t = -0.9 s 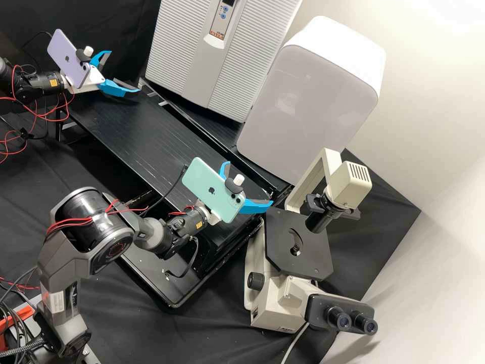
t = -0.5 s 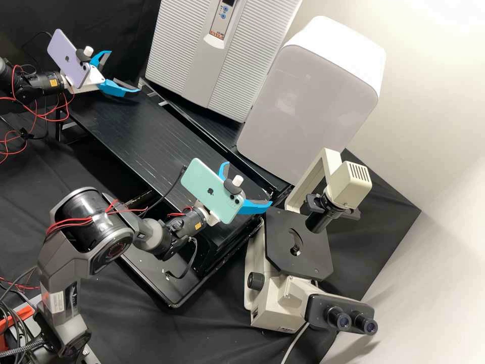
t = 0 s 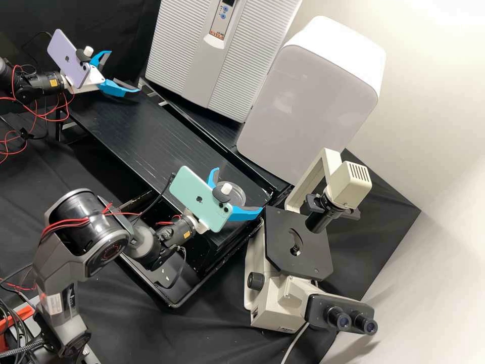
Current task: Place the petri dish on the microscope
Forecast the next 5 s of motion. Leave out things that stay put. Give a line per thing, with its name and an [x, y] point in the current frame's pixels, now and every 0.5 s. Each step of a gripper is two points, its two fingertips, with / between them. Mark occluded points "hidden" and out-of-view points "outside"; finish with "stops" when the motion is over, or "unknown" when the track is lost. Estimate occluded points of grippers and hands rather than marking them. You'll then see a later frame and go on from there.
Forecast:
clear petri dish: [228, 196] [228, 196] [228, 196] [228, 196] [228, 196] [231, 198] [242, 207] [245, 208] [258, 210] [281, 218] [289, 229]
right gripper: [220, 168]/[263, 208] [212, 172]/[255, 212] [214, 173]/[255, 209] [215, 174]/[254, 207] [219, 175]/[253, 206] [222, 176]/[256, 208] [234, 184]/[265, 218] [235, 186]/[270, 216] [249, 187]/[283, 220] [275, 192]/[305, 234] [284, 204]/[312, 245]

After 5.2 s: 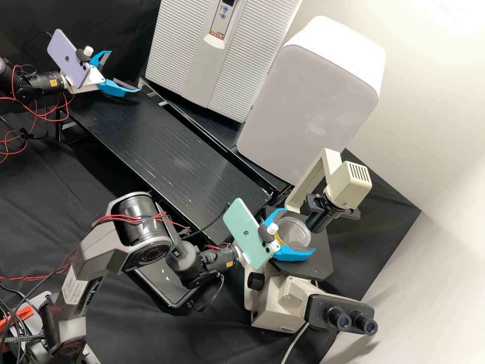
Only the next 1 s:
clear petri dish: [292, 234] [299, 241] [299, 243]
right gripper: [287, 209]/[315, 249] [296, 216]/[323, 258] [288, 215]/[319, 265]

